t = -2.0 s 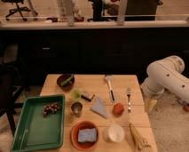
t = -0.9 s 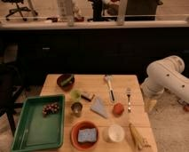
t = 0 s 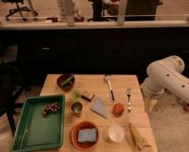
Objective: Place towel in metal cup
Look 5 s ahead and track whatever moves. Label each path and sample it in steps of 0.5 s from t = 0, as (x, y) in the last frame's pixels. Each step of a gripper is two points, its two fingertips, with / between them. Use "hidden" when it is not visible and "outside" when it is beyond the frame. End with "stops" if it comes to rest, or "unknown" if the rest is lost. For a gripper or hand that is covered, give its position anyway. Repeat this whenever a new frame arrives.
robot's right gripper: (147, 109)/(141, 88) (147, 109)/(141, 88) (144, 109)/(138, 88) (128, 108)/(126, 87) (122, 105)/(130, 87) (121, 105)/(130, 88) (107, 109)/(115, 92) (102, 111)/(110, 95) (105, 113)/(114, 99) (102, 114)/(111, 100) (100, 116)/(108, 102)

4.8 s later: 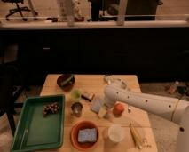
blue-gray towel: (99, 108) (99, 108) (99, 106) (98, 109) (97, 105) (95, 100) (91, 98) (84, 97) (77, 97) (73, 99) (71, 101)
robot's right gripper: (100, 115)/(108, 101) (99, 117)/(105, 104) (99, 113)/(100, 108) (100, 111)/(100, 110) (99, 108)/(99, 107) (97, 102)/(97, 100) (96, 101)/(96, 100) (87, 99)/(87, 98) (79, 99)/(79, 98) (75, 101)/(75, 99) (73, 103)/(73, 102)

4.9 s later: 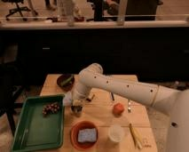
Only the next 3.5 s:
blue-gray towel: (71, 101) (71, 101) (71, 102) (72, 102) (72, 102) (72, 102) (72, 103) (71, 104)
robot's right gripper: (73, 102)/(73, 101) (73, 103)/(73, 102) (74, 104)/(74, 103) (74, 104)/(74, 103) (74, 105)/(74, 103) (74, 104)/(74, 103) (74, 109)/(74, 99) (75, 113)/(74, 95)

